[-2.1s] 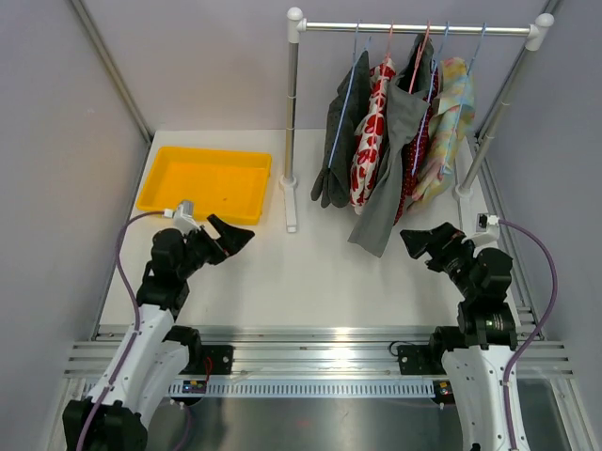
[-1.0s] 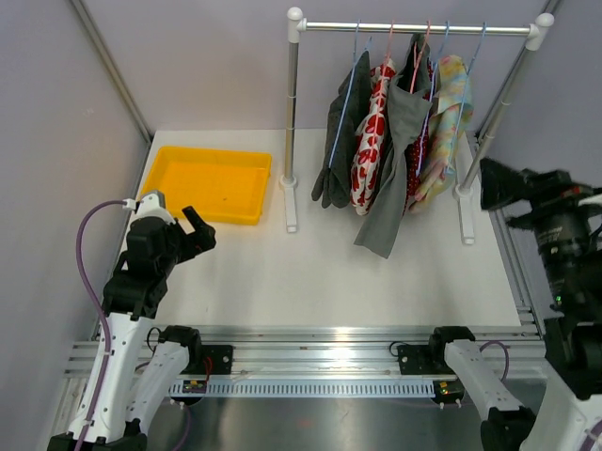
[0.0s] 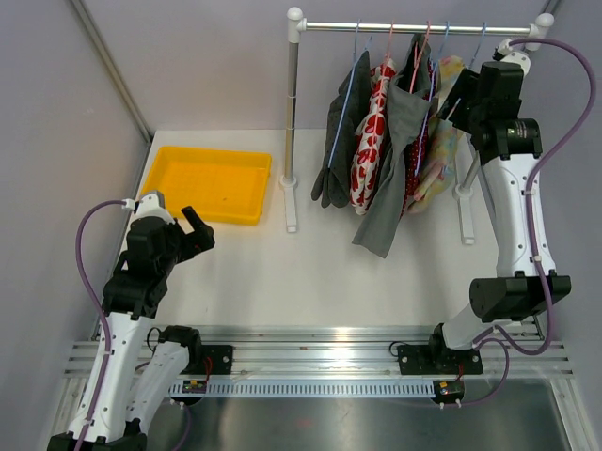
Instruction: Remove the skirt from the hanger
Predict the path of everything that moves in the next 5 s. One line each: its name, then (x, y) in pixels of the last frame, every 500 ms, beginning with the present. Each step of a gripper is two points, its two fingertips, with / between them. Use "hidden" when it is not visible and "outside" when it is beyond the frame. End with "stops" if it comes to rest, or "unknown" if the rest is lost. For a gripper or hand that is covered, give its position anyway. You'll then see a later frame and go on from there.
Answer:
pastel floral skirt: (443, 133) (449, 140) (454, 146) (437, 201) (438, 212) (435, 224) (431, 270) (346, 294) (271, 268) (215, 189) (211, 174)
blue wire hanger: (463, 98) (473, 102) (484, 113) (465, 165) (469, 187) (470, 189) (471, 181) (484, 132) (479, 100) (474, 94) (478, 97)
robot's left gripper: (179, 241)/(211, 229) (179, 241)/(211, 229) (200, 166)/(235, 163) (378, 215)/(401, 249) (418, 247)/(441, 283) (427, 262)/(427, 262) (348, 350)/(348, 350) (306, 362)/(307, 363) (257, 231)/(257, 231) (190, 91)/(190, 91) (178, 143)/(192, 141)
robot's right gripper: (447, 108)/(473, 119) (457, 113)/(457, 113) (480, 109)/(480, 109) (445, 176)/(445, 176) (450, 199)/(450, 199) (453, 203)/(453, 203) (460, 199)/(460, 199) (477, 140)/(477, 140) (466, 111)/(466, 111) (460, 108)/(460, 108) (461, 121)/(461, 121)

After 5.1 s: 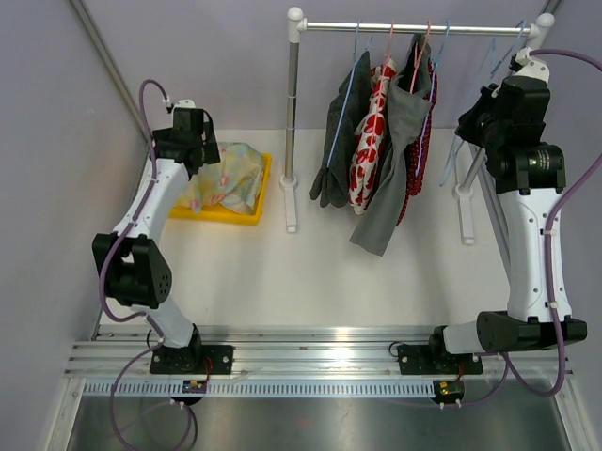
red polka-dot skirt: (417, 146) (417, 146) (416, 145) (416, 144) (418, 145) (418, 144) (417, 144) (417, 142) (420, 136) (433, 157) (421, 191)
blue wire hanger: (481, 98) (484, 82) (477, 78) (479, 88) (483, 91) stops
blue wire hanger: (429, 99) (429, 98) (429, 96) (429, 97) (430, 97) (430, 97) (431, 97) (434, 96) (442, 91) (462, 116) (460, 154)
robot's left gripper: (172, 162)/(205, 156) (175, 224)/(209, 214) (187, 229)/(222, 222) (187, 229)/(222, 222) (189, 229)/(224, 222) (189, 229)/(224, 223) (191, 229)/(226, 223) (191, 229)/(227, 223) (190, 229)/(226, 223) (242, 167)/(281, 174) (370, 235)/(398, 266)
robot's right gripper: (465, 119)/(465, 119) (474, 95)/(474, 95) (470, 90)/(470, 90) (470, 110)/(471, 111) (479, 97)/(518, 118) (443, 77)/(473, 94) (432, 71)/(453, 83) (428, 76)/(436, 81) (438, 74)/(438, 74) (459, 100)/(459, 100) (445, 151)/(445, 151)

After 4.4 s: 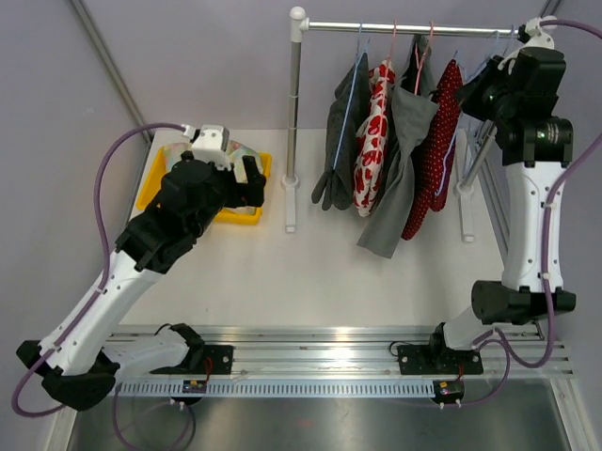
red polka-dot skirt: (435, 152) (422, 186) (413, 215) (416, 222) (398, 255) (359, 310) (360, 309) (354, 301) (341, 285) (206, 159) (202, 165)
gray pleated skirt: (402, 149) (395, 147) (390, 146) (390, 145) (392, 146) (395, 147) (396, 146) stops
blue wire hanger: (485, 94) (485, 92) (486, 90) (490, 91) (491, 93) (490, 94) (490, 93) (492, 93) (495, 94) (503, 92) (493, 95)
blue wire hanger: (463, 111) (460, 149) (458, 180) (459, 179) (460, 162) (462, 118) (456, 93) (454, 90) (456, 92) (468, 96) (460, 97)
robot's left gripper: (227, 174)/(265, 178) (360, 221)/(389, 250) (392, 255)/(419, 287) (415, 264)/(415, 264) (360, 348)/(360, 348) (344, 356)/(344, 356) (328, 341)/(329, 341) (330, 336)/(330, 336) (309, 250)/(309, 250) (189, 84)/(190, 84) (208, 160)/(208, 160)
robot's right gripper: (458, 92)/(458, 92) (444, 149)/(444, 149) (454, 162)/(454, 162) (452, 163)/(452, 163) (471, 140)/(471, 140) (469, 106)/(469, 106) (457, 77)/(457, 77) (452, 79)/(454, 80) (451, 117)/(486, 133) (461, 145)/(494, 163) (449, 154)/(481, 170)

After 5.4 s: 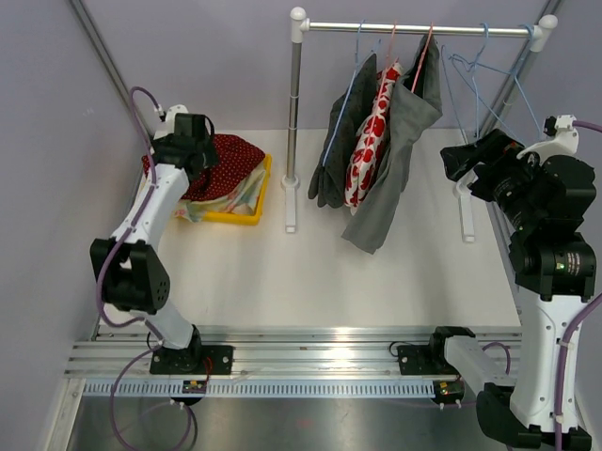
gray pleated skirt: (400, 146) (400, 147) (401, 147) (402, 147) (403, 147) (403, 147) (404, 146) (401, 143) (407, 143) (421, 180) (430, 193)
blue wire hanger: (503, 92) (492, 90) (497, 93) (501, 93) (499, 93) (498, 93) (484, 93) (482, 92) (486, 93) (497, 93) (500, 93)
pink wire hanger: (413, 97) (413, 96) (414, 96) (414, 96) (414, 96) (415, 95) (416, 91) (415, 86) (424, 83) (443, 126) (456, 142)
robot's left gripper: (175, 170)/(204, 159) (168, 204)/(202, 189) (171, 248)/(206, 237) (172, 247)/(207, 236) (173, 246)/(208, 236) (174, 247)/(209, 237) (175, 247)/(209, 237) (175, 247)/(210, 237) (174, 247)/(209, 237) (222, 218)/(260, 220) (394, 251)/(429, 282)
robot's right gripper: (446, 150)/(477, 165) (440, 105)/(472, 109) (422, 74)/(442, 83) (389, 72)/(409, 77) (399, 70)/(422, 75) (405, 65)/(428, 70) (404, 63)/(419, 66) (413, 70)/(413, 70) (422, 62)/(422, 62) (441, 105)/(441, 105) (461, 126)/(461, 126)

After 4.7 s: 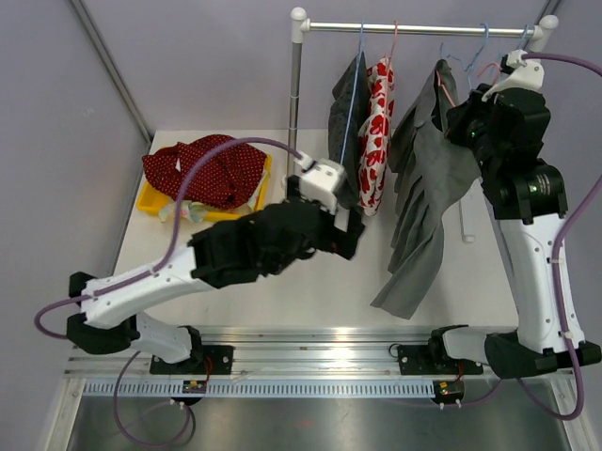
gray pleated skirt: (427, 186) (433, 199) (440, 205) (436, 220) (432, 232) (432, 193) (430, 202) (429, 207) (430, 214) (431, 224) (423, 225)
pink wire hanger: (452, 134) (460, 148) (470, 153) (472, 154) (474, 151) (477, 118) (464, 147) (459, 156) (460, 165) (463, 173) (461, 153)
robot's left gripper: (322, 206)/(361, 225) (419, 255)/(454, 288) (446, 271)/(447, 271) (421, 306)/(421, 306) (453, 347)/(453, 347) (407, 365)/(439, 410) (361, 258)/(404, 292) (426, 268)/(460, 307) (442, 263)/(443, 263) (445, 297)/(445, 297) (422, 315)/(423, 315)
robot's right gripper: (453, 112)/(453, 112) (460, 132)/(460, 132) (472, 131)/(472, 131) (461, 142)/(461, 142) (472, 138)/(472, 138) (474, 99)/(474, 99) (466, 120)/(466, 120) (460, 131)/(460, 131) (464, 136)/(464, 136) (472, 152)/(472, 152) (461, 136)/(461, 136)

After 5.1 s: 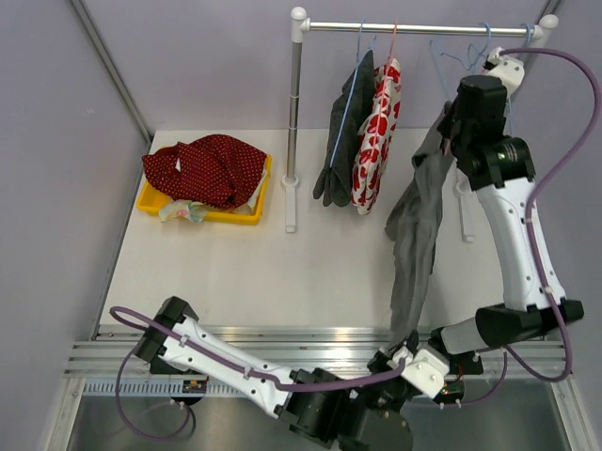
gray pleated skirt: (420, 220) (423, 207) (421, 233) (418, 249) (418, 255) (413, 259) (408, 263) (412, 314) (421, 381) (395, 381) (395, 382)
blue wire hanger: (500, 94) (497, 94) (498, 94) (501, 94) (499, 94) (500, 94) (494, 93) (488, 92) (480, 91) (493, 93) (496, 93)
pink wire hanger: (457, 136) (459, 145) (441, 183) (440, 207) (438, 220) (434, 224) (431, 227) (438, 243) (450, 253) (442, 151) (438, 107)
robot's left gripper: (416, 333)/(416, 333) (353, 318)/(390, 350) (364, 199)/(407, 229) (390, 190)/(425, 212) (406, 183)/(406, 184) (415, 177)/(415, 177) (423, 156)/(423, 156) (355, 95)/(355, 95) (353, 138)/(373, 146) (368, 260)/(397, 293) (378, 321)/(399, 354)
robot's right gripper: (457, 117)/(457, 117) (465, 110)/(465, 110) (437, 155)/(437, 155) (432, 179)/(432, 179) (435, 194)/(435, 194) (431, 198)/(431, 198) (433, 198)/(433, 198) (445, 229)/(445, 229) (462, 226)/(462, 226) (452, 120)/(452, 120) (448, 75)/(448, 75)

